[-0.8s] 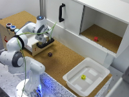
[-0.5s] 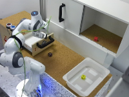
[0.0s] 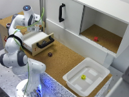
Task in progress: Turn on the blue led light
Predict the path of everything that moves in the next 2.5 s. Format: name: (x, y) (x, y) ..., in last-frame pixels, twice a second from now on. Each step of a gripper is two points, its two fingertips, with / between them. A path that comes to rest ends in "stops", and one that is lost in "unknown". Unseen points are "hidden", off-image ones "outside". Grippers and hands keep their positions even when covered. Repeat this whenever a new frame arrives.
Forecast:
gripper: (38, 25)/(30, 25) (27, 20)/(19, 21) (20, 19)/(12, 21) (17, 20)/(9, 22) (15, 20)/(11, 21) (14, 21)/(14, 21)

